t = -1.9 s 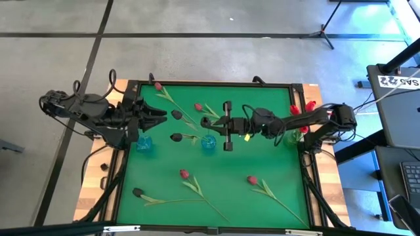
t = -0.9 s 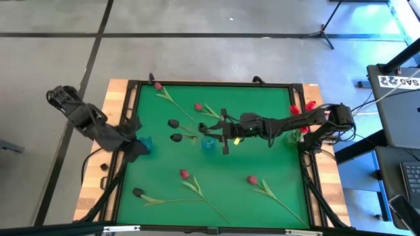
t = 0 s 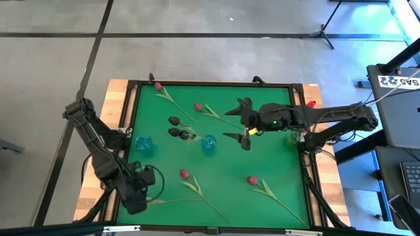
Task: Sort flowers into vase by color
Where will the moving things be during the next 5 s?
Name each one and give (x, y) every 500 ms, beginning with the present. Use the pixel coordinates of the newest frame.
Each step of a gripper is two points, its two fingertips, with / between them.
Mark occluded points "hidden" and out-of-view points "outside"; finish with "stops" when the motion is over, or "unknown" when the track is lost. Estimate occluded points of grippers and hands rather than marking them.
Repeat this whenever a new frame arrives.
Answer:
black tulip: (163, 199) (163, 199) (163, 199) hidden hidden hidden (223, 189) (223, 189) (223, 189) (219, 190) (215, 191)
pink tulip: (200, 193) (200, 193) (200, 193) hidden hidden hidden (196, 159) stops
robot's left gripper: (145, 188)/(145, 196) (150, 201)/(150, 209) (157, 195)/(158, 201) (188, 189)/(188, 189) (218, 178)/(218, 178) (212, 184)/(214, 191) (189, 175)/(192, 182) (183, 174)/(186, 181) (182, 175)/(185, 182) (182, 178)/(185, 185) (177, 181)/(180, 189)
robot's right gripper: (223, 134)/(225, 115) (235, 133)/(239, 113) (236, 139)/(240, 120) (254, 147)/(256, 126) (262, 168)/(260, 148) (246, 185)/(240, 167) (251, 198)/(245, 184) (235, 208)/(231, 197) (222, 206)/(220, 196) (216, 197)/(215, 188) (213, 194)/(213, 193)

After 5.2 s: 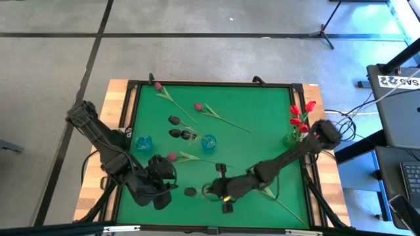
black tulip: (214, 191) (210, 132) (205, 118) (199, 123) (198, 124) (195, 130) (194, 133) (196, 134) (198, 132) stops
robot's left gripper: (176, 179)/(178, 187) (176, 175)/(177, 183) (181, 165)/(184, 173) (182, 159)/(185, 167) (180, 156)/(183, 164) (179, 156)/(182, 164) (178, 158)/(181, 165) (177, 157)/(180, 165) (174, 162)/(177, 169) (170, 164)/(174, 170) (169, 175)/(175, 179)
robot's right gripper: (206, 191)/(206, 190) (212, 134)/(212, 134) (202, 119)/(202, 119) (194, 125)/(194, 125) (194, 127)/(194, 127) (192, 133)/(192, 132) (192, 136)/(192, 135) (196, 136)/(196, 134) (198, 135)/(198, 127) (209, 126)/(210, 113) (217, 122)/(219, 106)

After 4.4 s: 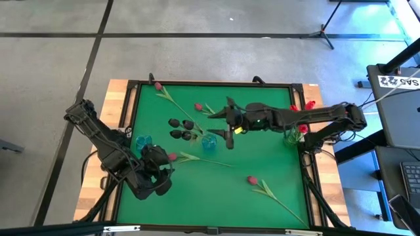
pink tulip: (196, 159) (196, 159) (196, 159) (196, 159) (194, 160) (188, 164) (188, 168) (188, 172) (188, 173) (184, 177) (171, 167)
robot's left gripper: (170, 163)/(174, 170) (169, 173)/(175, 176) (176, 173)/(183, 175) (186, 160)/(192, 159) (181, 157)/(187, 155) (175, 165)/(182, 163) (173, 172)/(180, 170) (174, 172)/(181, 170) (175, 164)/(181, 162) (178, 164)/(179, 164) (175, 160)/(175, 160)
robot's right gripper: (207, 130)/(208, 118) (215, 121)/(218, 105) (226, 135)/(228, 117) (241, 145)/(242, 126) (247, 144)/(248, 125) (247, 140)/(249, 121) (246, 137)/(249, 119) (247, 147)/(248, 129) (248, 148)/(248, 130) (248, 149)/(248, 132) (249, 153)/(248, 135)

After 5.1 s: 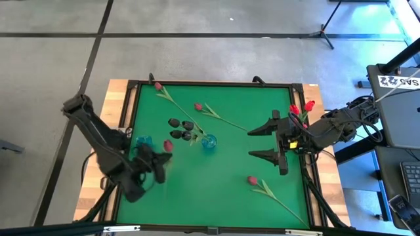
pink tulip: (167, 162) (147, 139) (141, 150) (133, 119) (134, 112) (138, 113) (138, 113) (144, 121) (146, 129) (145, 137) (147, 139)
robot's left gripper: (173, 155)/(173, 155) (153, 141)/(153, 141) (143, 159)/(143, 159) (140, 115)/(140, 116) (143, 112)/(143, 112) (146, 111)/(146, 111) (143, 112)/(143, 112) (150, 120)/(150, 120) (148, 124)/(148, 128) (123, 144)/(123, 145) (121, 159)/(122, 161)
robot's right gripper: (249, 153)/(248, 135) (248, 152)/(248, 134) (247, 146)/(248, 128) (247, 144)/(248, 127) (243, 127)/(248, 111) (240, 122)/(244, 106) (240, 122)/(244, 107) (240, 122)/(244, 107) (241, 133)/(243, 117) (238, 146)/(240, 129) (237, 167)/(240, 151)

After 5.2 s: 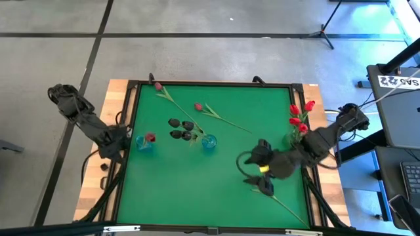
pink tulip: (273, 197) (273, 197) (273, 197) (273, 197) (266, 197) (258, 197) (233, 157) (224, 120) (216, 83) (209, 83) (202, 82)
robot's left gripper: (122, 163)/(123, 165) (131, 156)/(132, 158) (135, 156)/(136, 159) (133, 159)/(134, 162) (136, 156)/(137, 159) (140, 150)/(141, 154) (144, 144)/(145, 147) (139, 108)/(137, 113) (176, 89)/(179, 99) (200, 82)/(202, 94) (202, 79)/(205, 89)
robot's right gripper: (243, 179)/(244, 162) (254, 195)/(256, 178) (265, 200)/(272, 188) (258, 188)/(263, 181) (257, 187)/(258, 185) (241, 188)/(241, 187) (221, 156)/(221, 155) (208, 108)/(207, 108) (212, 82)/(212, 82) (201, 78)/(201, 78) (194, 82)/(194, 81)

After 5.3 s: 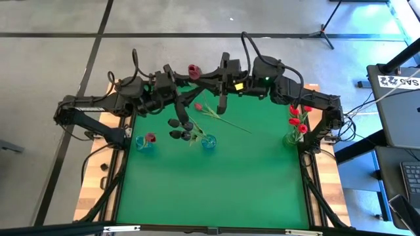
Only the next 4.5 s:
pink tulip: (148, 139) (148, 139) (148, 139) (148, 139) (141, 145) (138, 146) (150, 138) stops
pink tulip: (198, 82) (198, 83) (144, 73) (133, 102) (125, 115) (124, 115) (125, 116) (140, 123) (147, 126) (148, 126)
robot's left gripper: (200, 76)/(204, 87) (201, 81)/(202, 81) (154, 75)/(154, 75) (138, 104)/(138, 104) (128, 117)/(128, 118) (128, 116)/(128, 116) (129, 117)/(129, 117) (135, 120)/(135, 123) (134, 113)/(133, 120) (132, 90)/(137, 93)
robot's right gripper: (194, 80)/(194, 79) (193, 81)/(194, 78) (207, 79)/(209, 63) (209, 71)/(214, 57) (211, 66)/(218, 55) (213, 62)/(220, 52) (213, 62)/(220, 54) (211, 65)/(219, 56) stops

